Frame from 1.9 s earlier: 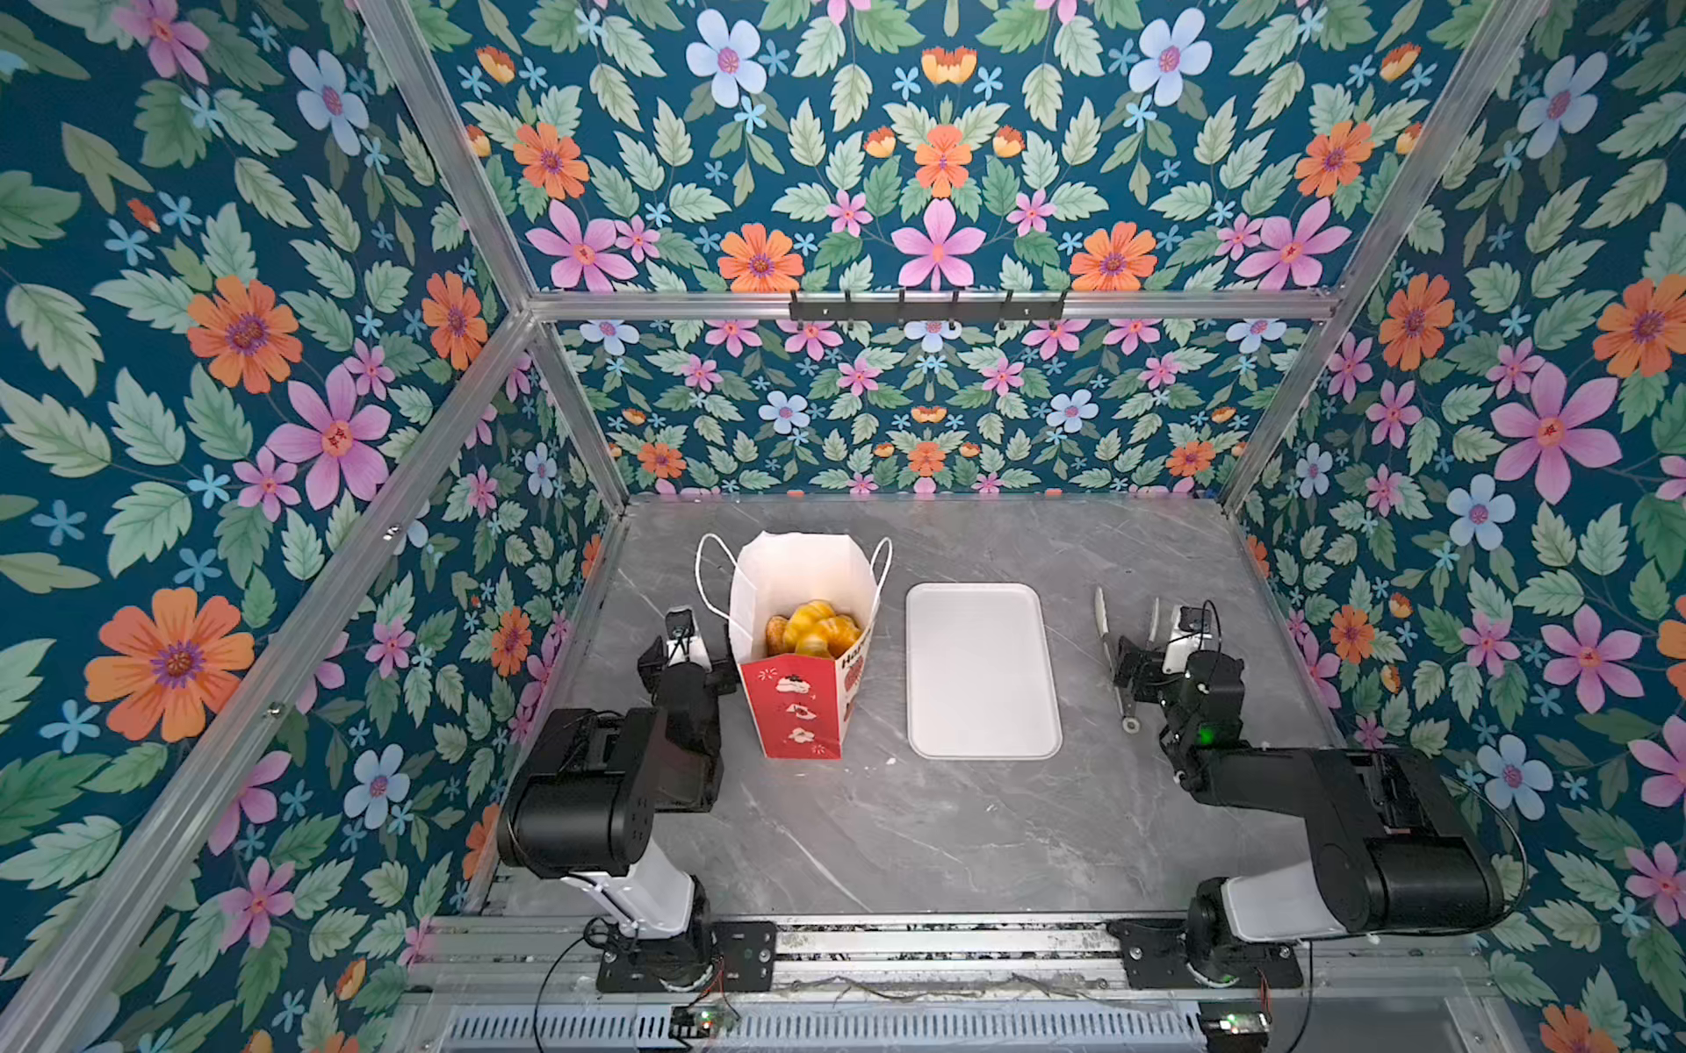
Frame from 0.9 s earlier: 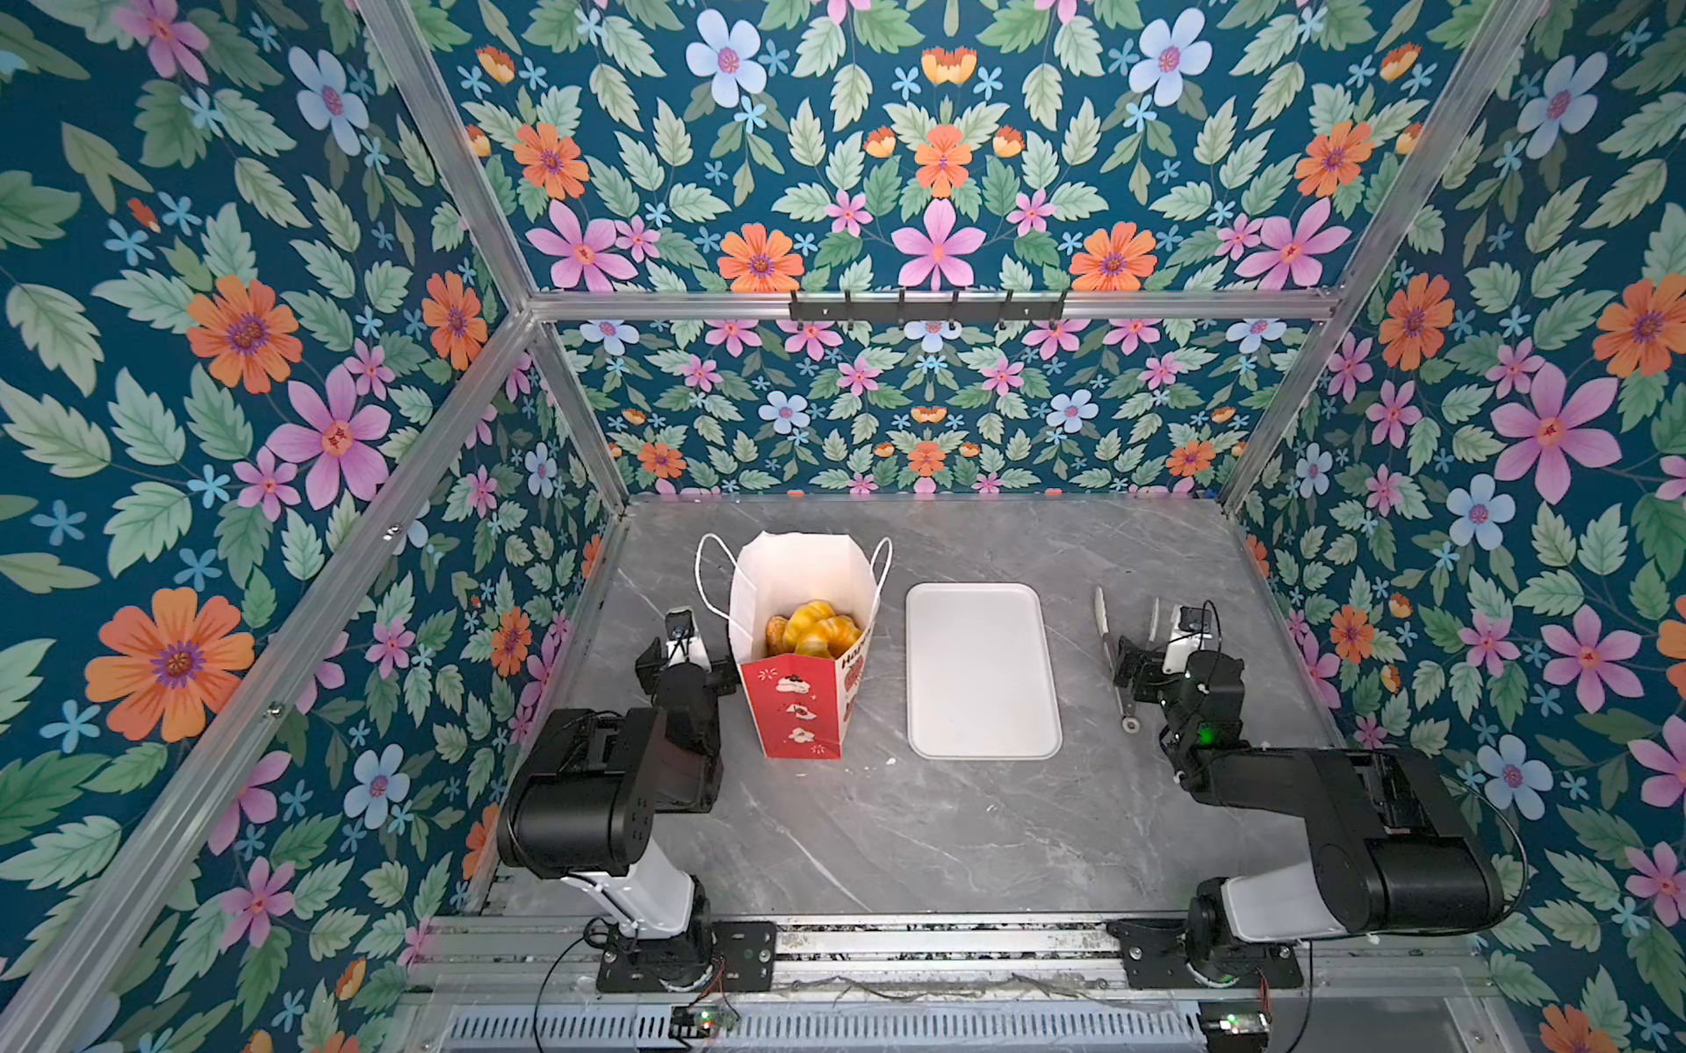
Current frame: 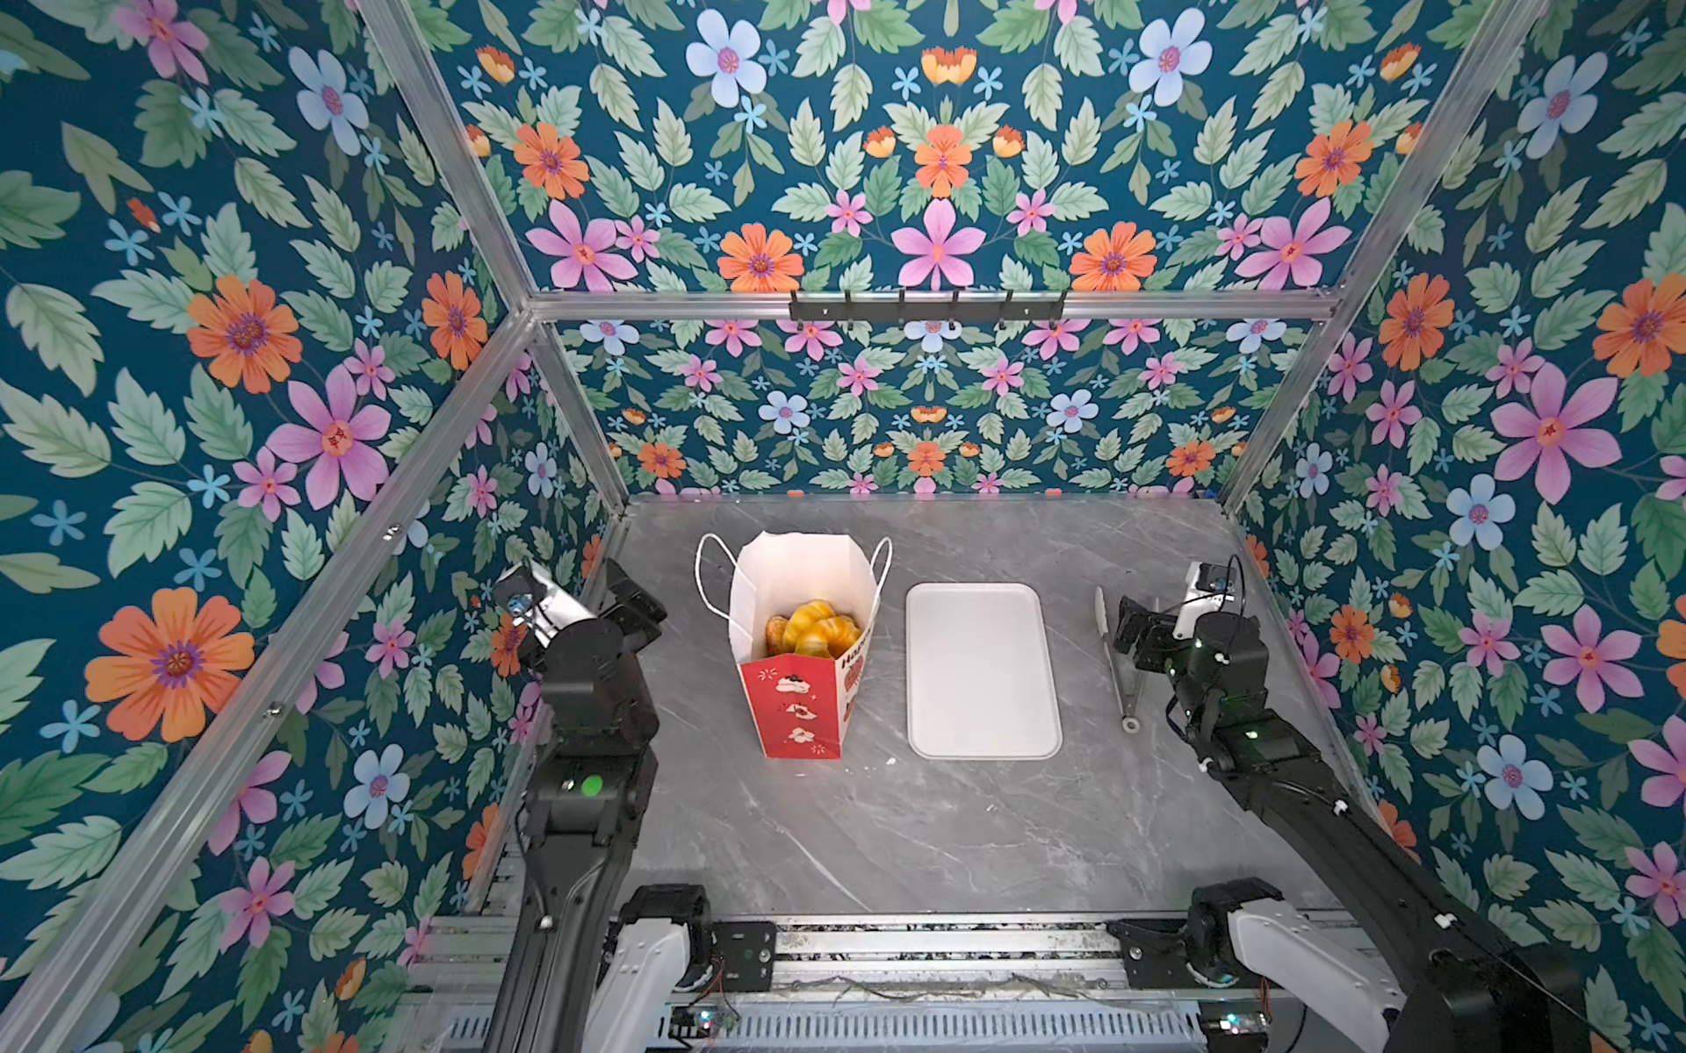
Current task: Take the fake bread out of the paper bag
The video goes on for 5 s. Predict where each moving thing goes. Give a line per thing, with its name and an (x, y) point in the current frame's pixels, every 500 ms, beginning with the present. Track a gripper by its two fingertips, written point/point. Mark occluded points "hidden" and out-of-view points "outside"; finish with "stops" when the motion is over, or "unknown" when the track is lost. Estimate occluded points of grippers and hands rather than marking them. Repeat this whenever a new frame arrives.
red and white paper bag: (804, 645) (804, 645) (804, 645) (804, 645) (804, 638) (771, 606) (780, 582) (809, 584) stops
round fluted fake bread: (822, 627) (822, 627) (822, 627) (822, 627) (824, 622) (785, 597) hidden hidden hidden hidden hidden
robot's left gripper: (558, 603)/(616, 564) (689, 615)/(742, 603) (710, 615)/(747, 606) (725, 614)/(746, 609) (741, 600)/(741, 600) (723, 556)/(723, 556) (789, 534)/(789, 534) (850, 557)/(850, 557) (859, 567)/(859, 567) stops
robot's right gripper: (1123, 602)/(1192, 614) (1106, 622)/(1171, 633) (1100, 634)/(1164, 646) (1098, 644)/(1161, 657) (1099, 644)/(1163, 657) (1106, 638)/(1171, 652) (1129, 651)/(1197, 669) (1139, 671)/(1204, 696) (1108, 656)/(1168, 676) (1114, 680)/(1146, 689) (1119, 680)/(1129, 683)

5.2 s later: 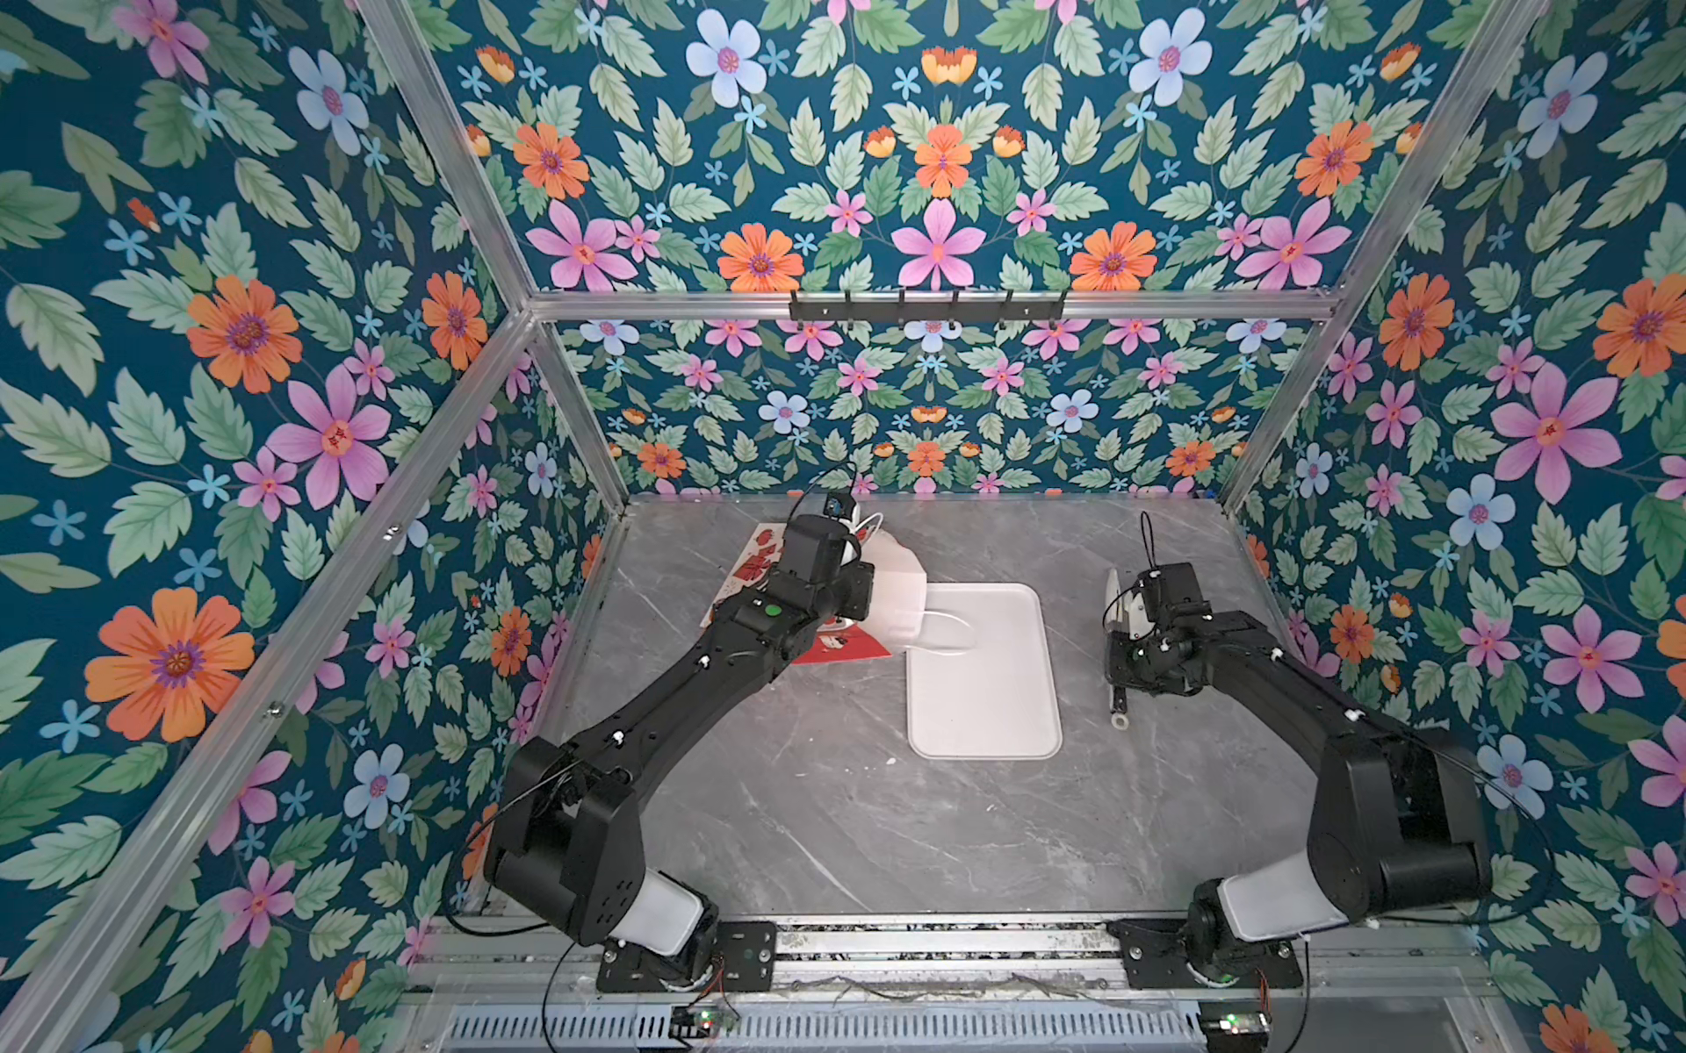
red and white paper bag: (819, 590) (817, 592) (814, 603) (814, 628) (821, 637) (827, 642) stops
metal tongs with white tips: (1120, 645) (1027, 648) (957, 698) (924, 705) (920, 710) (919, 711) (922, 710) (917, 703) (907, 700) (906, 693) (918, 687)
robot's left gripper: (855, 570)/(855, 570) (851, 572)/(851, 572) (847, 588)/(847, 588) (849, 627)/(849, 627) stops
robot's right gripper: (1110, 671)/(1121, 673) (1028, 683)/(1037, 680) (967, 729)/(976, 724) (938, 735)/(947, 731) (938, 747)/(952, 739) (939, 741)/(955, 733) (944, 727)/(963, 718) (941, 729)/(960, 718) (933, 730)/(951, 720) (926, 719)/(945, 709) (939, 711)/(951, 704)

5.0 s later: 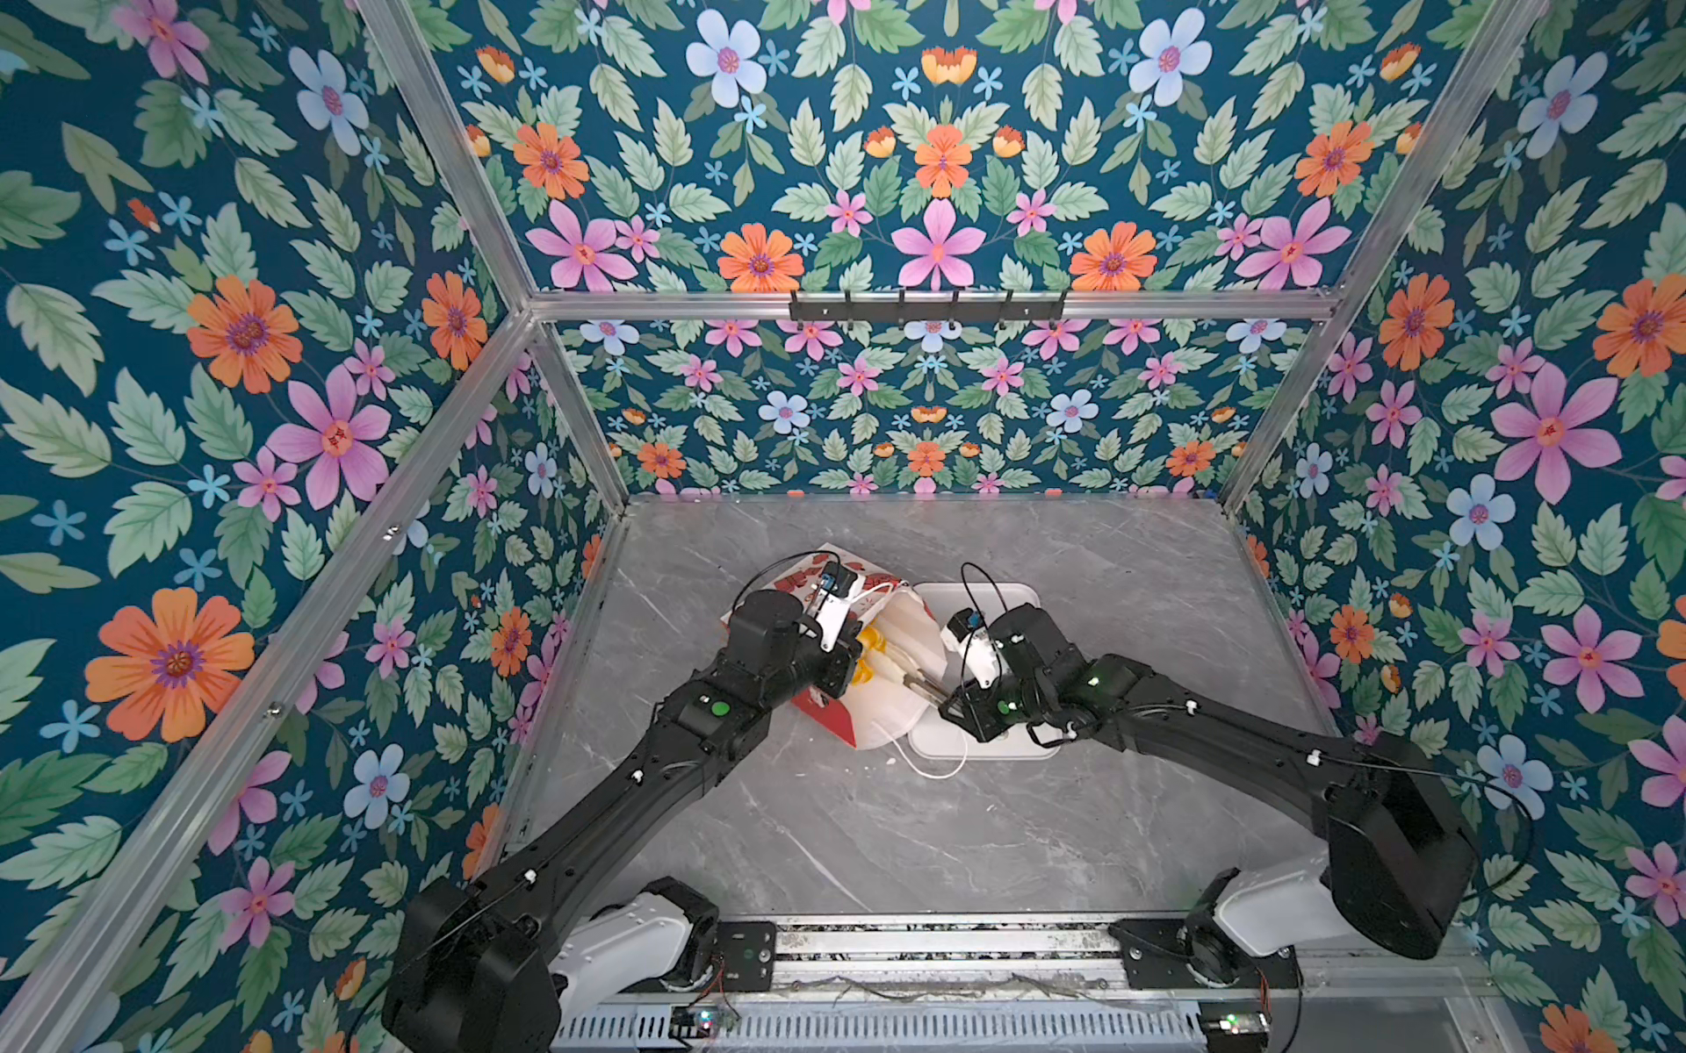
red and white paper bag: (835, 648) (822, 634) (809, 629) (804, 632) (804, 634) (806, 634) (817, 632) stops
metal tongs with white tips: (919, 687) (969, 711) (1054, 677) (1054, 621) (1054, 620) (1041, 625) (980, 669) (936, 670) (901, 669) stops
round fluted fake bread: (859, 655) (904, 687) (988, 648) (1005, 622) stops
robot's right gripper: (942, 711)/(953, 704) (999, 737)/(1012, 731) (1065, 695)/(1082, 693) (1069, 641)/(1085, 637) (1067, 640)/(1088, 635) (1070, 628)/(1095, 624) (1009, 695)/(1027, 682) (948, 706)/(965, 685) (925, 697)/(941, 672) (932, 702)/(947, 676) (918, 695)/(931, 669)

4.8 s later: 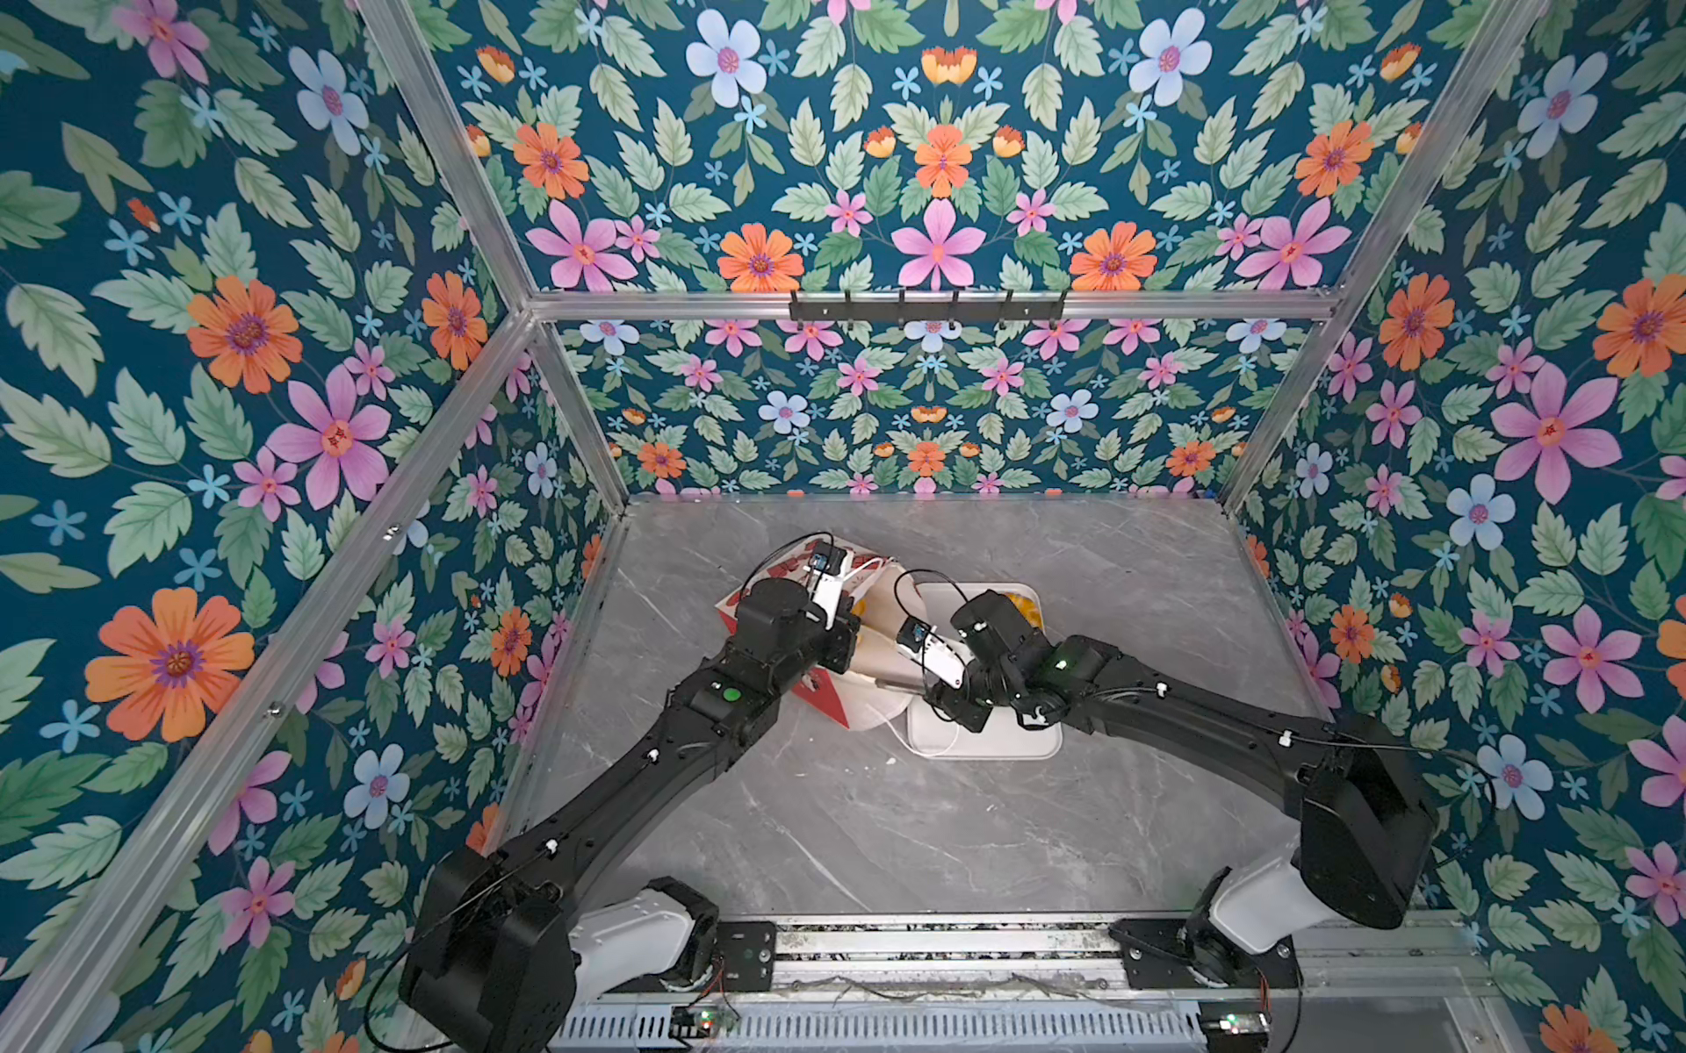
red and white paper bag: (825, 629) (823, 628) (821, 627) (817, 627) (803, 622) (790, 628) stops
metal tongs with white tips: (890, 666) (897, 666) (904, 666) (913, 663) (953, 669) (1012, 669) (1038, 671) (1013, 668) (1000, 664) stops
long ridged fake bread: (846, 624) (848, 628) (849, 631) (852, 637) (872, 638) (938, 627) (975, 629) (947, 644) (932, 654) stops
robot's left gripper: (853, 602)/(853, 602) (853, 602)/(853, 602) (851, 603)/(851, 603) (844, 596)/(844, 596) (830, 593)/(830, 593) (817, 593)/(817, 593) stops
robot's right gripper: (927, 698)/(941, 672) (906, 693)/(917, 671) (927, 685)/(934, 669) (953, 692)/(961, 677) (989, 697)/(998, 681) (1046, 697)/(1058, 685) (1046, 704)/(1059, 702) (1008, 688)/(1017, 693) (1007, 677)/(1022, 682) (1026, 668)/(1044, 672) (1015, 667)/(1031, 671)

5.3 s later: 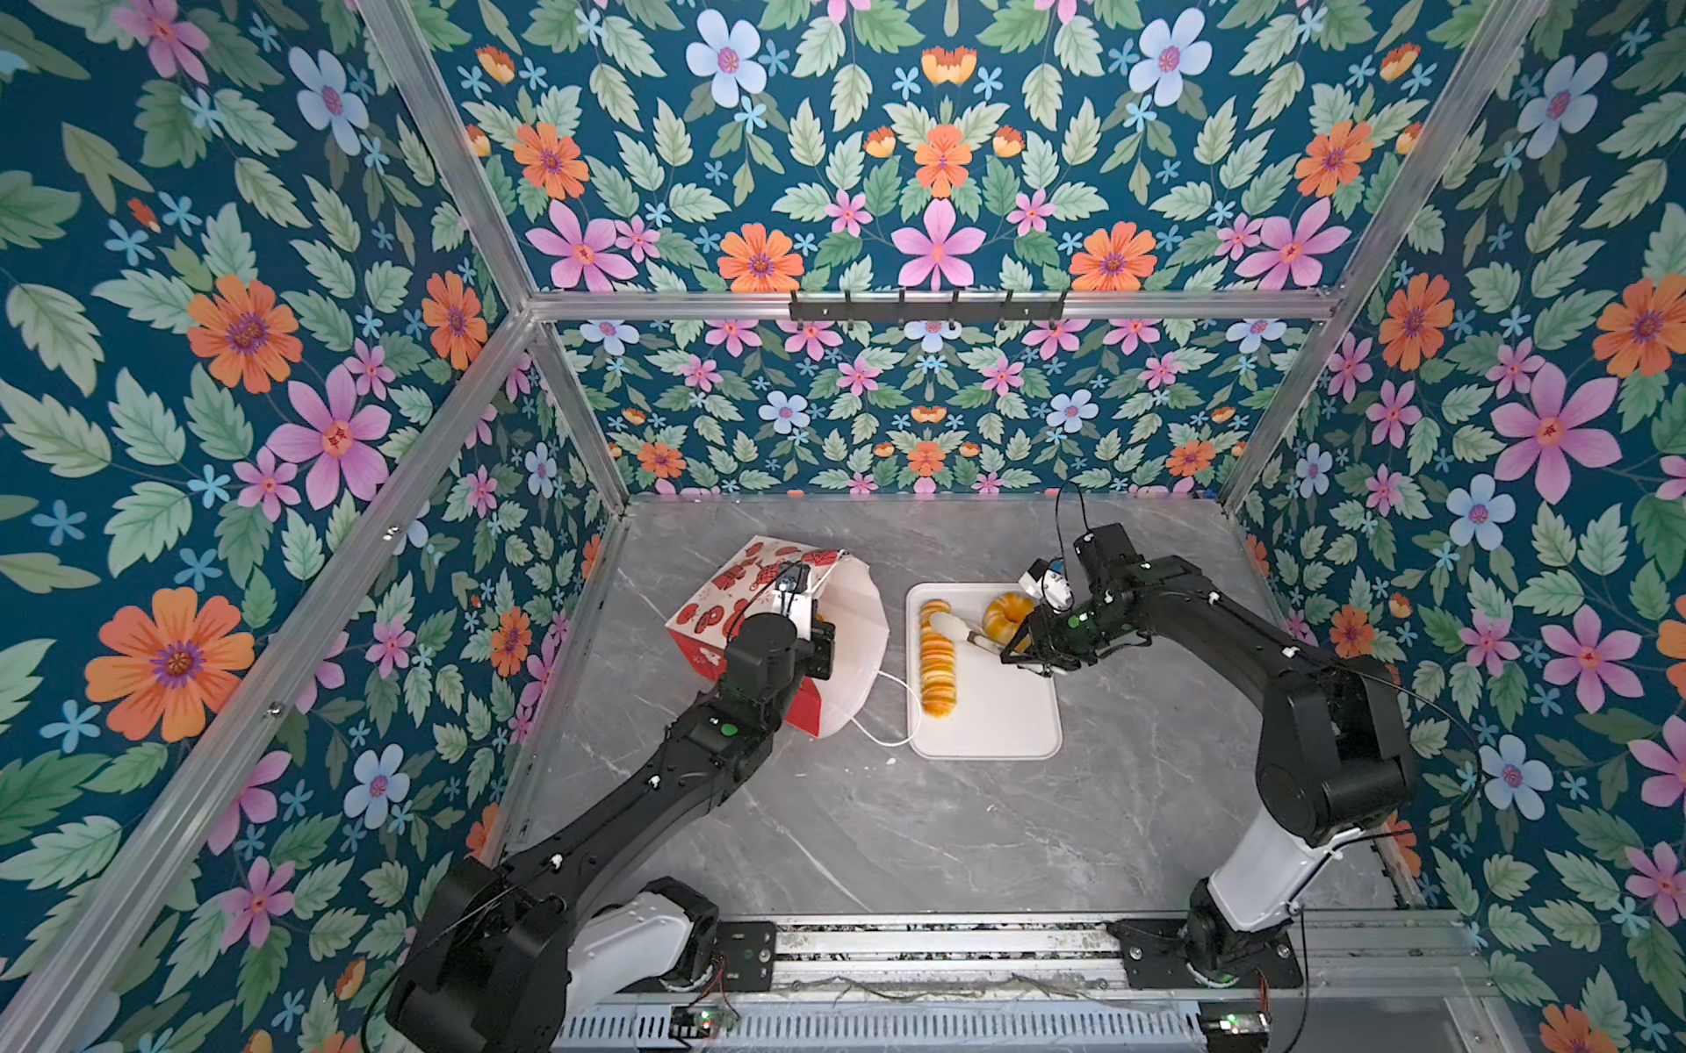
metal tongs with white tips: (996, 648) (969, 648) (930, 660) (898, 654) (885, 647) (888, 646) (915, 648) (972, 658) (1039, 688) (1099, 729) (1096, 721)
oval fake bread roll: hidden hidden hidden hidden hidden hidden (844, 620) (890, 626) (957, 657) (1022, 711) (1027, 708)
robot's right gripper: (1003, 658)/(1017, 662) (1001, 647)/(1017, 647) (944, 677)/(959, 675) (914, 668)/(929, 669) (905, 660)/(920, 662) (907, 661)/(918, 662) (928, 669)/(938, 670) (981, 667)/(992, 667) (1056, 713)/(1070, 713) (1100, 749)/(1116, 749) (1094, 740)/(1110, 741)

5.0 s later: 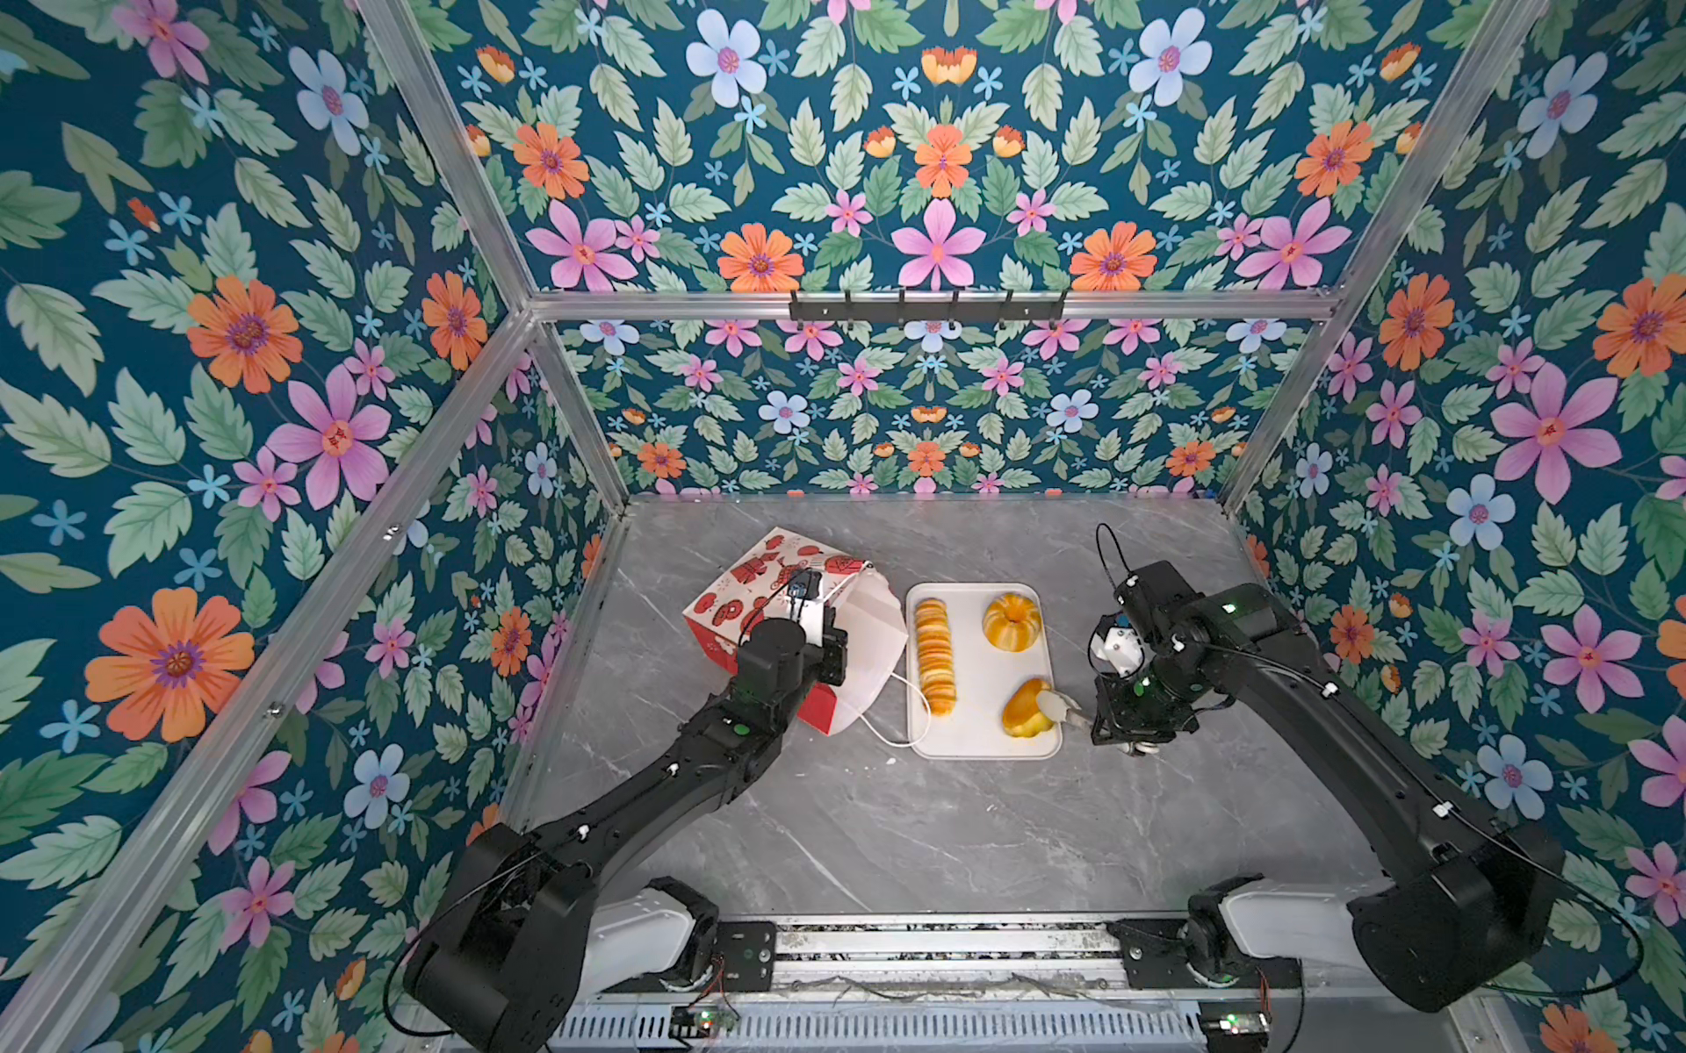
metal tongs with white tips: (1096, 721) (1063, 703) (1022, 692) (1012, 703) (1038, 727) (1046, 721) (997, 703) (949, 685) (908, 667) (886, 654) (890, 658)
oval fake bread roll: (1027, 708) (1010, 702) (983, 700) (981, 702) (993, 692) (1001, 690) (1010, 685) (1019, 680) stops
robot's right gripper: (1094, 741)/(1110, 741) (1068, 717)/(1085, 718) (1030, 705)/(1045, 709) (1018, 726)/(1030, 730) (1043, 740)/(1055, 744) (1053, 734)/(1065, 738) (1064, 724)/(1078, 727) (980, 702)/(992, 702) (914, 679)/(926, 681) (899, 662)/(915, 664) (900, 678)/(915, 682)

